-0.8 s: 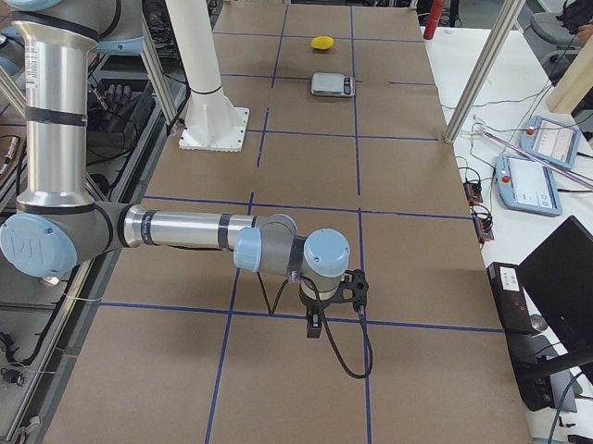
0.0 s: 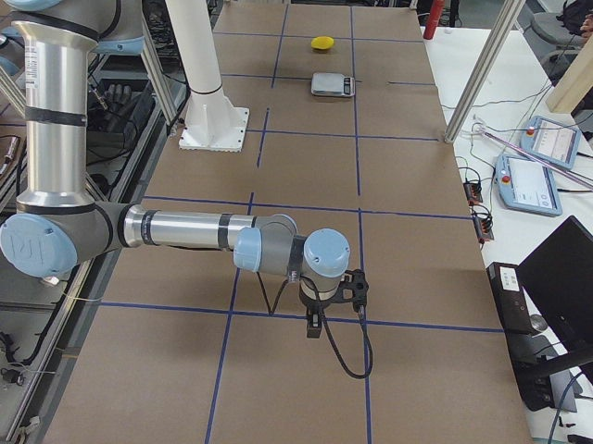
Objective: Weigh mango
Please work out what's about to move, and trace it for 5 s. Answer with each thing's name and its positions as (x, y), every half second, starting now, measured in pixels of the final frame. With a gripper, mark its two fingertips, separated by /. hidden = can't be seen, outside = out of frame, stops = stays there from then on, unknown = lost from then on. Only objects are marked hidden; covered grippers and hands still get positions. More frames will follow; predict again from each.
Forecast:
yellow mango: (322, 43) (322, 43) (322, 43) (322, 43) (326, 38) (332, 30) (337, 24) (334, 52) (333, 70) (333, 75) (333, 77)
robot's left gripper: outside/(329, 3) (326, 21)/(324, 28) (323, 37)/(321, 44) (321, 44)/(320, 51) (321, 48)/(320, 53) (324, 36)/(322, 41) (334, 30)/(335, 35) (332, 61)/(333, 66) (329, 77)/(330, 82) (329, 81)/(330, 86) (332, 75)/(333, 83)

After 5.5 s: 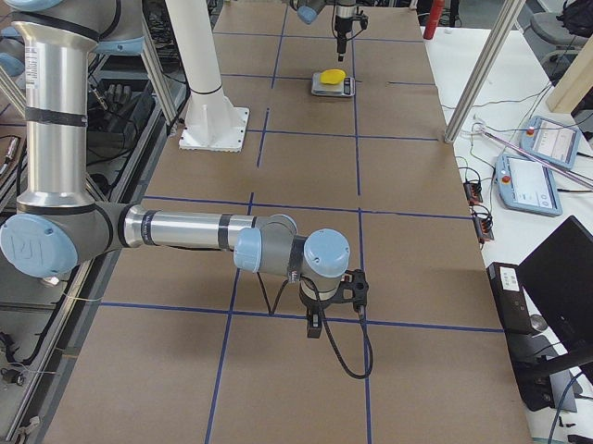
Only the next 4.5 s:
robot's left gripper: (341, 45)/(341, 53) (341, 12)/(338, 20) outside/(337, 3) outside/(334, 3) stops

